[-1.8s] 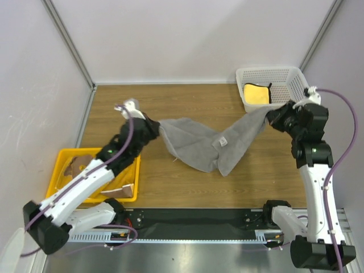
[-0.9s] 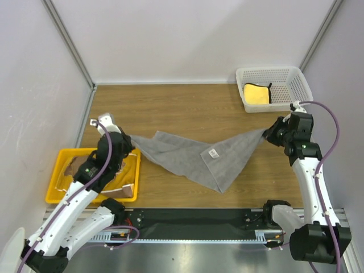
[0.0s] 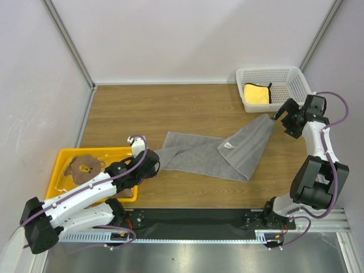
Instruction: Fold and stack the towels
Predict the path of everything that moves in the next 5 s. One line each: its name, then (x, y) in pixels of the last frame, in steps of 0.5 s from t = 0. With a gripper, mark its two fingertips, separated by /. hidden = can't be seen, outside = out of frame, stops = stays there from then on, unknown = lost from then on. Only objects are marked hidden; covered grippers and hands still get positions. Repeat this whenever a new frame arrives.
robot's left gripper: (149, 168)/(154, 167) (139, 137)/(159, 132) (157, 132)/(172, 130) (164, 135)/(176, 134) (168, 133)/(172, 133) (170, 132)/(170, 132) (167, 130)/(167, 130) (155, 123)/(155, 123) (145, 118)/(145, 118) (148, 118)/(148, 118) (144, 113)/(159, 111)
robot's right gripper: (271, 118)/(284, 130) (232, 133)/(247, 138) (220, 145)/(231, 148) (218, 145)/(229, 148) (216, 147)/(226, 149) (217, 147)/(225, 149) (233, 145)/(233, 145) (288, 160)/(288, 160) (300, 168)/(300, 168) (300, 156)/(309, 172) (284, 131)/(298, 148)

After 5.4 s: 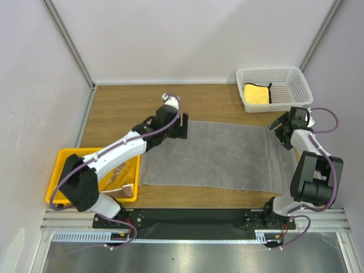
robot's left gripper: (170, 128)/(187, 131) (182, 160)/(196, 165) (193, 172)/(206, 178) (185, 174)/(198, 180) (178, 170)/(194, 177) (175, 159)/(193, 164) (160, 151)/(179, 151) (170, 131)/(188, 131) (168, 138)/(186, 140) (163, 145)/(180, 147) (162, 148)/(179, 149)
robot's right gripper: (272, 129)/(283, 143) (272, 130)/(282, 142) (279, 123)/(288, 135) (277, 110)/(289, 123) (250, 126)/(265, 136) (234, 130)/(251, 137) (231, 133)/(247, 142) (230, 130)/(244, 142) (218, 108)/(232, 114) (218, 121)/(228, 123) (215, 125)/(224, 126)

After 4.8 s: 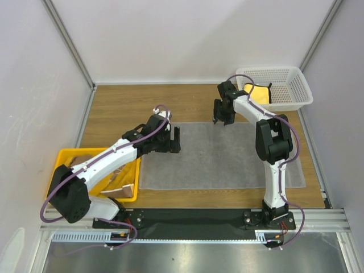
robot's left gripper: (162, 147)/(180, 148) (164, 150)/(182, 151) (168, 154)/(185, 155) (178, 158)/(196, 160) (198, 172)/(217, 174) (193, 177)/(212, 177) (193, 179)/(211, 179) (195, 180)/(213, 180) (200, 182)/(218, 183) (208, 180)/(224, 181) (209, 184)/(223, 184)
robot's right gripper: (216, 123)/(225, 124) (213, 123)/(221, 124) (213, 124)/(220, 124) (217, 123)/(218, 123) (217, 122)/(219, 122) (215, 120)/(218, 120) (212, 121)/(221, 122) (216, 123)/(220, 123) (217, 124)/(217, 124) stops

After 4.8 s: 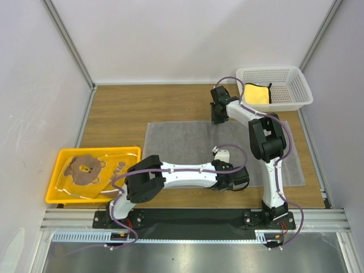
grey towel: (222, 154) (222, 154) (222, 154) (221, 154) (220, 154) (217, 152) (208, 140) (195, 134) (165, 127) (189, 148) (211, 164)
robot's left gripper: (210, 184)/(224, 184) (209, 184)/(222, 184) (213, 184)/(225, 184) (213, 186)/(223, 186) (217, 185)/(217, 185) (214, 181)/(214, 181) (212, 157)/(212, 157) (196, 138)/(196, 138) (153, 127)/(153, 127) (195, 155)/(195, 155) (248, 196)/(248, 196)
robot's right gripper: (216, 123)/(216, 123) (216, 123)/(216, 123) (216, 123)/(216, 123) (216, 123)/(216, 123) (215, 123)/(215, 123) (212, 117)/(212, 117) (205, 83)/(205, 83) (202, 68)/(202, 68) (169, 64)/(169, 64) (209, 97)/(209, 97) (238, 126)/(238, 126)

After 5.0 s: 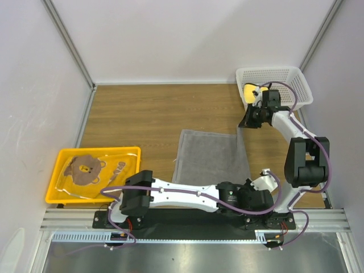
grey towel: (212, 165) (222, 166) (225, 167) stops
robot's left gripper: (250, 196)/(250, 196) (245, 183)/(261, 199) (178, 158)/(198, 158) (175, 182)/(189, 180) (169, 189)/(181, 185) (170, 189)/(182, 185) (173, 195)/(184, 193) (177, 194)/(188, 193) stops
robot's right gripper: (240, 126)/(240, 126) (258, 117)/(272, 123) (236, 112)/(251, 117) (193, 125)/(205, 127) (188, 129)/(197, 129) (194, 134)/(197, 134) (195, 134)/(195, 134) (191, 129)/(194, 129) (192, 133)/(195, 133) (191, 134)/(198, 134) (195, 135)/(195, 135)

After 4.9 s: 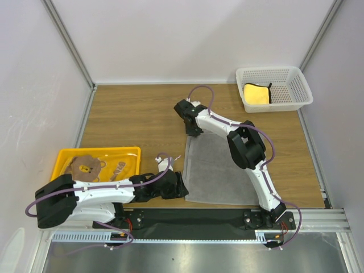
grey towel: (225, 167) (225, 167) (225, 167) (225, 167) (225, 167) (224, 166) (221, 163) (218, 161) (215, 155) (211, 153) (208, 151)
robot's left gripper: (177, 193)/(188, 192) (180, 195)/(189, 194) (184, 197)/(191, 196) (182, 198)/(187, 197) (186, 197)/(186, 197) (185, 192)/(185, 192) (180, 188)/(180, 188) (175, 181)/(175, 181) (177, 173)/(177, 173) (170, 166)/(170, 166) (161, 164)/(161, 164)
robot's right gripper: (195, 135)/(196, 135) (196, 134)/(196, 134) (195, 131)/(195, 131) (195, 131)/(195, 131) (195, 131)/(195, 131) (197, 126)/(197, 126) (195, 121)/(195, 121) (193, 117)/(193, 117) (199, 107)/(199, 107) (199, 102)/(199, 102) (189, 105)/(189, 105)

